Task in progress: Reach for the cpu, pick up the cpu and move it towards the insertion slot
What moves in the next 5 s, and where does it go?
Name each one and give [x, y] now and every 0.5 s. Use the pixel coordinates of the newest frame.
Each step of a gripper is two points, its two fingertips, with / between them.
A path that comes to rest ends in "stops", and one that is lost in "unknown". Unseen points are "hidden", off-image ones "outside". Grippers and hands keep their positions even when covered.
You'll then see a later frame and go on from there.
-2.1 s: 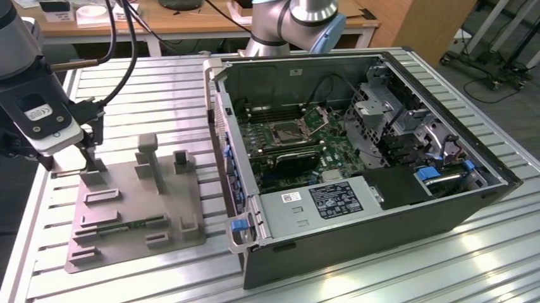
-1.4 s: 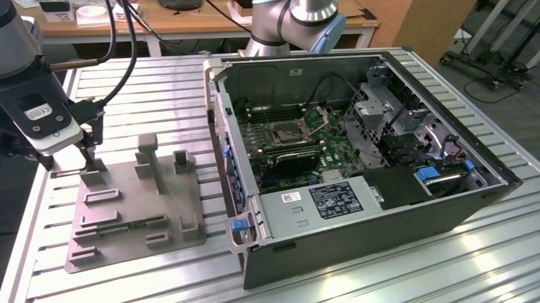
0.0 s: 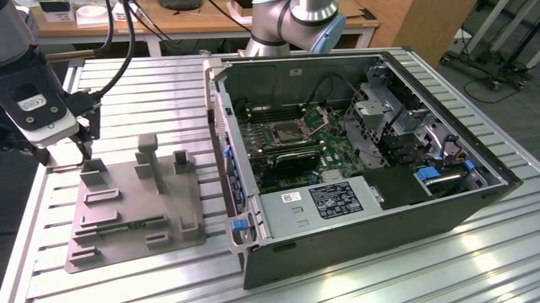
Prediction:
square silver CPU chip: [65, 157] [64, 157] [64, 157] [64, 157] [64, 155] [64, 153] [64, 151] [64, 150] [62, 147] [61, 144] [59, 142]
gripper: [87, 153]/[51, 158] [86, 151]/[50, 156] [86, 151]/[50, 156] [86, 151]/[50, 156] [88, 151]/[52, 156] [91, 151]/[55, 156] [89, 148]/[53, 153] [88, 145]/[51, 150] [86, 142]/[49, 146] [84, 138]/[46, 143] [83, 136]/[45, 141]

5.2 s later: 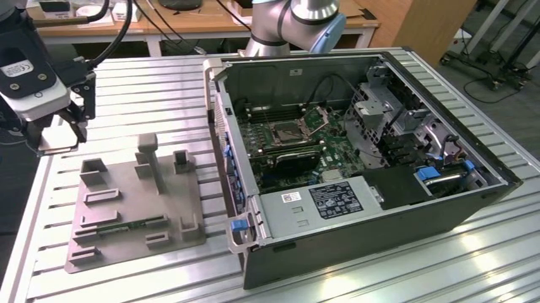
square silver CPU chip: [58, 141] [59, 140] [60, 139] [61, 138] [61, 137] [62, 135] [62, 133] stops
gripper: [83, 136]/[45, 140] [82, 135]/[44, 140] [83, 135]/[44, 139] [87, 134]/[49, 139] [90, 134]/[53, 139] [90, 133]/[52, 138] [89, 130]/[50, 134] stops

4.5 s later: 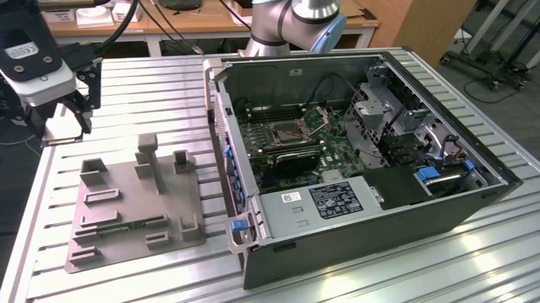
square silver CPU chip: [62, 130] [64, 130] [65, 130] [66, 130] [67, 130] [67, 130] [67, 129] [67, 128] [67, 127] [70, 127] [73, 126]
gripper: [88, 126]/[49, 131] [89, 126]/[50, 131] [89, 126]/[51, 131] [91, 126]/[53, 130] [92, 126]/[54, 130] [93, 126]/[54, 130] [93, 125]/[54, 129] [92, 123]/[53, 128] [93, 123]/[53, 127] [97, 123]/[58, 127] [98, 123]/[59, 127]

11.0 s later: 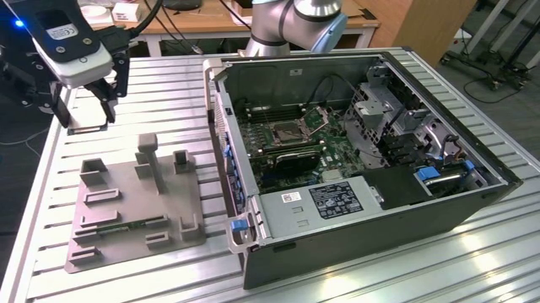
square silver CPU chip: [87, 120] [94, 118] [100, 118] [103, 118] [107, 118] [111, 117] [111, 117] [112, 117] stops
gripper: [112, 116]/[74, 120] [117, 115]/[79, 119] [123, 115]/[86, 119] [128, 114]/[90, 118] [131, 114]/[94, 118] [133, 114]/[97, 118] [135, 114]/[98, 118] stops

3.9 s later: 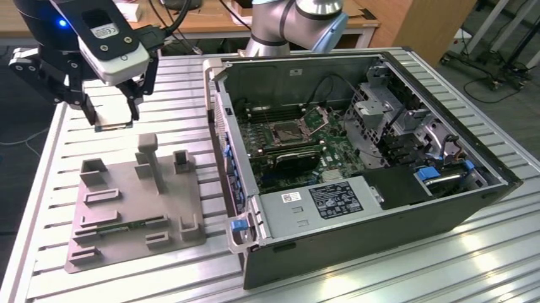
square silver CPU chip: [113, 117] [114, 116] [115, 116] [116, 116] [118, 116] [119, 116] [120, 116] [121, 116] [123, 116] [124, 115] [127, 115]
gripper: [136, 114]/[99, 117] [137, 114]/[100, 117] [138, 113]/[102, 117] [140, 113]/[103, 117] [141, 113]/[104, 117] [142, 113]/[106, 117] [143, 113]/[107, 117] [144, 113]/[108, 117] [144, 113]/[108, 117] [144, 113]/[108, 117] [149, 113]/[113, 116]

